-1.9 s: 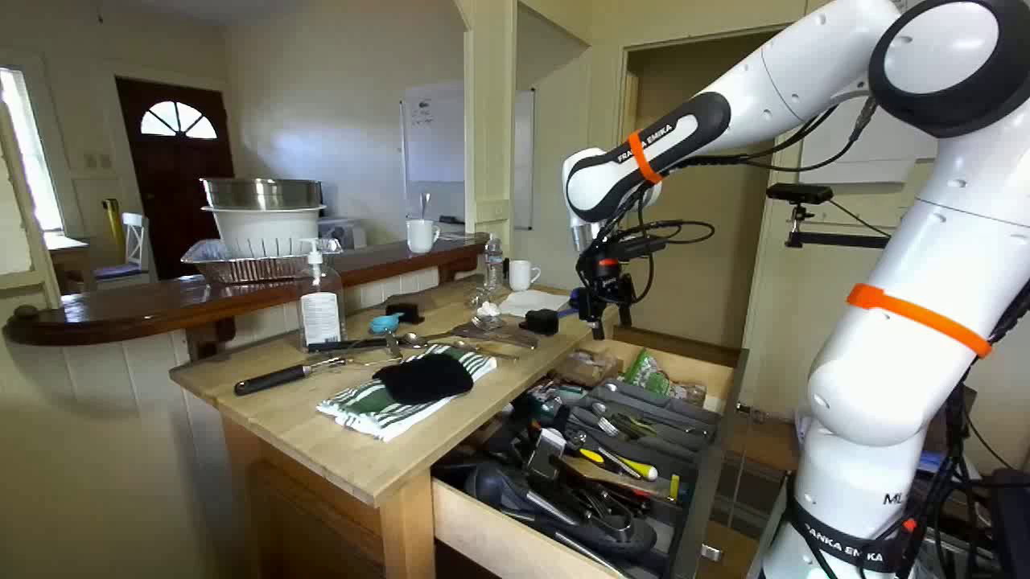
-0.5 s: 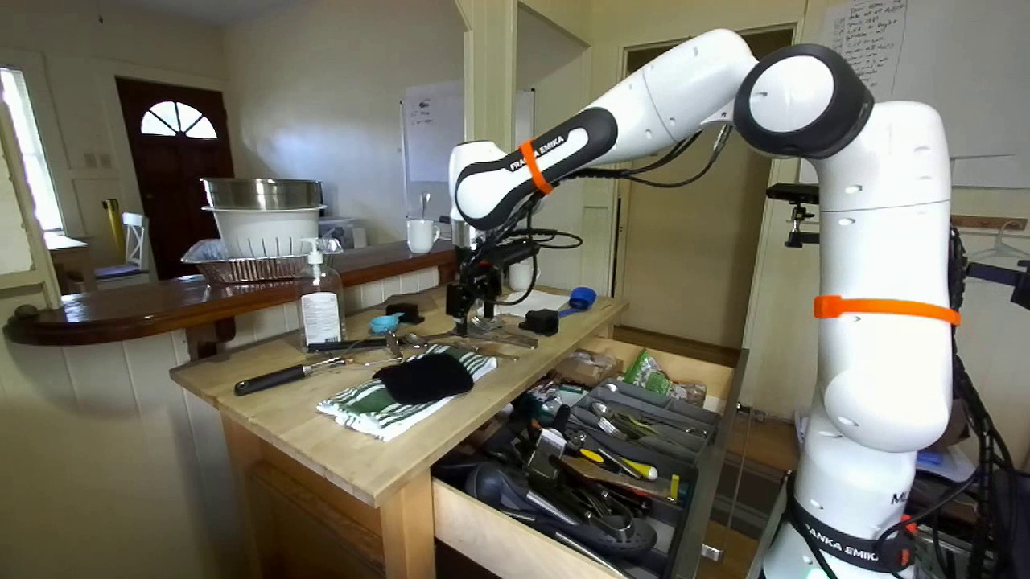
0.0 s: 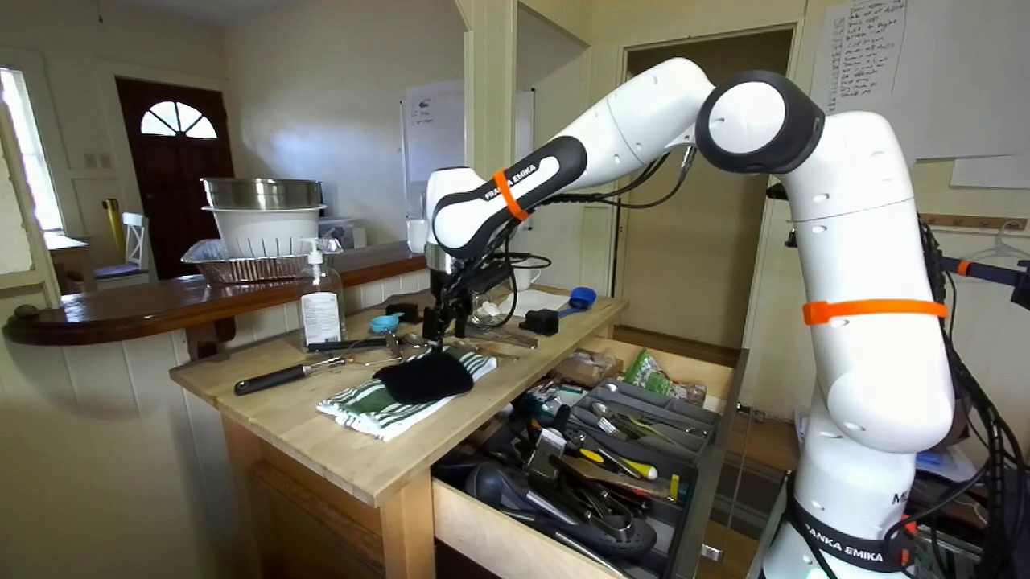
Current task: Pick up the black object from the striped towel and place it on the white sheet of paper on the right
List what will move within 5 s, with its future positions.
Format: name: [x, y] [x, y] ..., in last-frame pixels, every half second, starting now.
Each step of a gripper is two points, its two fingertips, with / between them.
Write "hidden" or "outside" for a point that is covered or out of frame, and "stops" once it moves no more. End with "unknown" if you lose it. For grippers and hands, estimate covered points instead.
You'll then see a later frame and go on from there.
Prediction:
black cloth pad: [425, 378] [425, 378] [425, 378] [425, 378] [425, 375] [427, 358] [432, 350] [437, 363] stops
gripper: [460, 338]/[439, 355] [449, 355]/[434, 373] [446, 361]/[436, 377] [443, 368]/[438, 375] [439, 372]/[439, 372] [438, 338]/[438, 339] [440, 333]/[440, 333] [453, 351]/[451, 354] [449, 340]/[438, 352] [440, 349]/[426, 367] [437, 362]/[429, 373]

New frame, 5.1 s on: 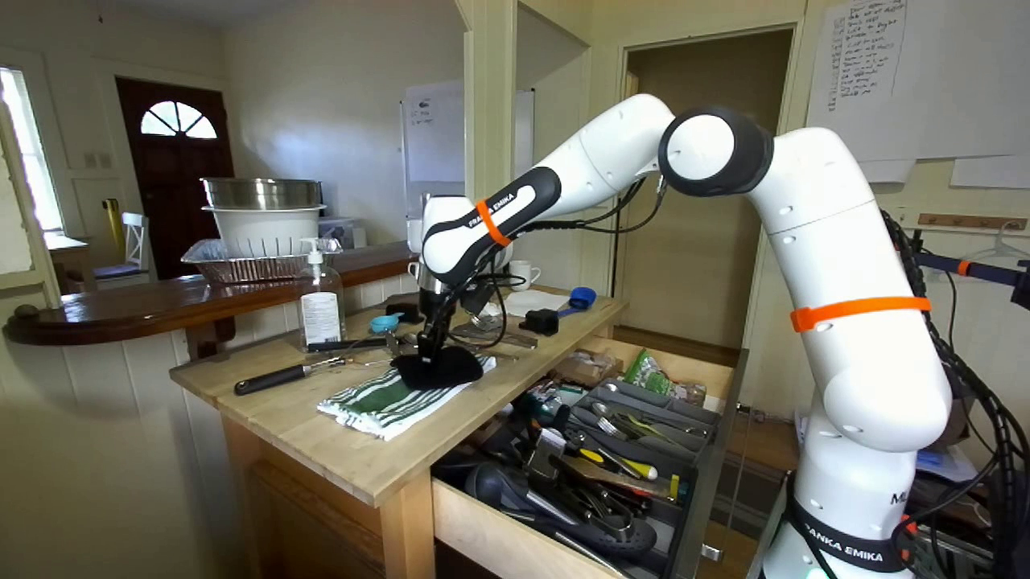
black cloth pad: [438, 368] [439, 352] [439, 337] [455, 295] [494, 269] [508, 264] [519, 264] [533, 275] [539, 275] [532, 297] [528, 307]
gripper: [435, 364]/[429, 372] [431, 367]/[430, 368] [431, 341]/[430, 342] [444, 287]/[442, 288] [487, 260]/[486, 261] [499, 256]/[498, 257] [513, 256]/[511, 256] [528, 269]/[527, 270] [537, 269]/[536, 269] [533, 280]/[531, 281] [529, 272]/[515, 274]

